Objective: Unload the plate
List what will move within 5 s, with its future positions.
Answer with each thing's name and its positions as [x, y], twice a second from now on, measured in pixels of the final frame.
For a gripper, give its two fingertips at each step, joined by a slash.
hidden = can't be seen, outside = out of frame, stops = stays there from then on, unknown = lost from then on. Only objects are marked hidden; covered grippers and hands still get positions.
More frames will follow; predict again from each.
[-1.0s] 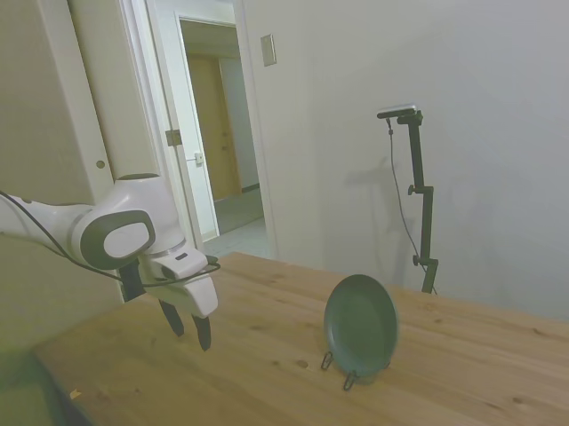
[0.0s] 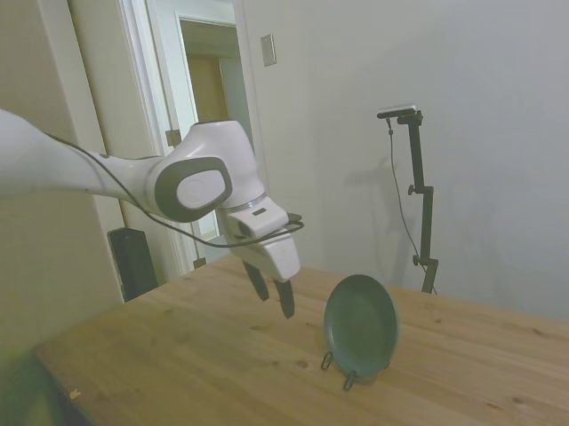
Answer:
green plate: [361, 326] [361, 326] [361, 326] [361, 326] [361, 326] [361, 326] [361, 326] [362, 325] [363, 324] [357, 315] [344, 298]
black wire plate stand: [357, 346] [357, 346] [357, 346] [357, 346] [357, 346] [357, 346] [357, 346] [357, 345] [357, 345] [348, 341] [341, 339]
gripper: [289, 313]/[266, 297] [329, 299]/[302, 285] [368, 270]/[331, 267] [408, 263]/[366, 268] [408, 267]/[365, 277] [416, 275]/[374, 289] [405, 277]/[366, 291] [404, 278]/[365, 291] [395, 285]/[375, 291] [384, 285]/[382, 286] [378, 273]/[378, 273]

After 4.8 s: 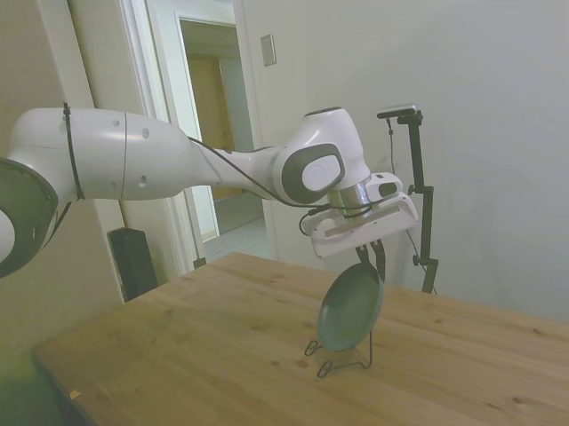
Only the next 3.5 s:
green plate: [350, 306] [334, 286] [296, 280] [264, 294] [263, 326] [263, 336] [265, 341] [266, 343]
gripper: [381, 279]/[380, 279] [373, 264]/[373, 264] [319, 239]/[318, 239] [291, 282]/[291, 282] [296, 319]/[296, 319] [304, 339]/[304, 339] stops

